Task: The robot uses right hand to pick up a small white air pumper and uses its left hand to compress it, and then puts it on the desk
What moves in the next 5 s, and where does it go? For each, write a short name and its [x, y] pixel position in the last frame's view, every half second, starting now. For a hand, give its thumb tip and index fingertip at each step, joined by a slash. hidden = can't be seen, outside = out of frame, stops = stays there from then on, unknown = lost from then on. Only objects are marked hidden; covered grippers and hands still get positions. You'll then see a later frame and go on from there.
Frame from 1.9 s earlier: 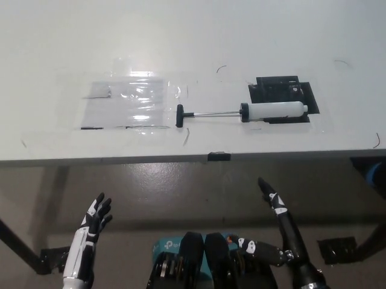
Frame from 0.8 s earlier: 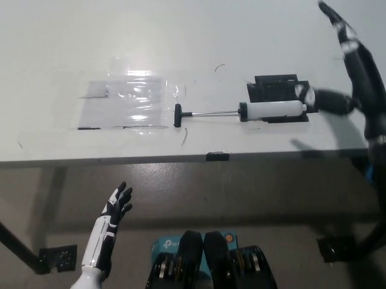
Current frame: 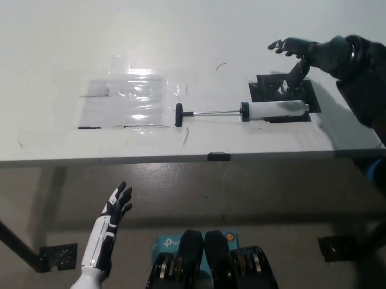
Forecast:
small white air pump with black T-handle: [244, 112] [244, 112] [244, 112] [244, 112] [244, 112] [243, 95] [251, 83] [250, 62] [244, 80] [235, 114] [214, 169]
left robot hand: [116, 205]/[124, 182] [116, 204]/[124, 181] [117, 204]/[125, 181] [117, 204]/[126, 181] [117, 203]/[126, 180] [115, 202]/[125, 179] [114, 195]/[124, 172] [112, 195]/[123, 171] [112, 195]/[123, 171] [110, 191]/[121, 166] [96, 173]/[109, 146]
right robot hand: [280, 93]/[268, 48] [285, 116]/[267, 72] [281, 124]/[267, 79] [273, 125]/[259, 82] [270, 126]/[258, 83] [261, 113]/[261, 85] [262, 106]/[265, 78] [264, 90]/[264, 60] [263, 108]/[262, 76] [258, 140]/[253, 109] [247, 191]/[231, 160]

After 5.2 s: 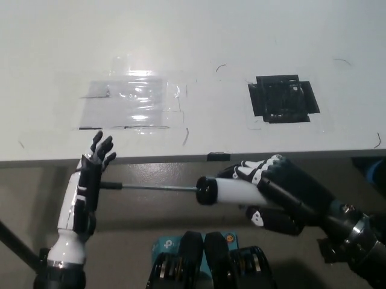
small white air pump with black T-handle: [201, 190] [201, 204] [203, 205] [201, 204] [206, 208] [216, 208] [239, 168] [274, 98] [289, 85] [293, 101] [297, 102]
left robot hand: [86, 160]/[100, 132] [81, 160]/[98, 114] [63, 168]/[89, 112] [73, 169]/[102, 109] [122, 171]/[143, 113] [134, 169]/[145, 119] [88, 172]/[97, 128] [71, 190]/[81, 150] [86, 209]/[97, 170] [89, 208]/[100, 168] [94, 201]/[104, 162]
right robot hand: [245, 209]/[220, 175] [242, 219]/[216, 188] [243, 221]/[217, 191] [236, 221]/[211, 190] [221, 224]/[199, 192] [224, 224]/[201, 189] [248, 186]/[222, 149] [280, 117]/[268, 81] [290, 104]/[278, 66] [289, 97]/[290, 51] [295, 55]/[325, 0]

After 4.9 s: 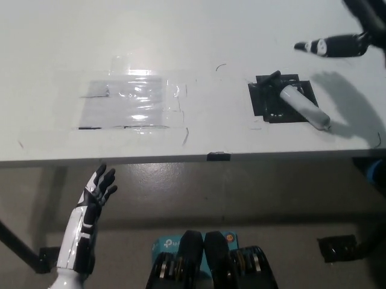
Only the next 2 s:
left robot hand: [93, 204]/[104, 164] [99, 184]/[109, 147] [98, 188]/[109, 151] [97, 194]/[106, 162] [91, 199]/[100, 169]
right robot hand: [295, 46]/[323, 0] [299, 111]/[344, 2] [270, 175]/[313, 100] [250, 214]/[283, 150] [245, 238]/[274, 177]

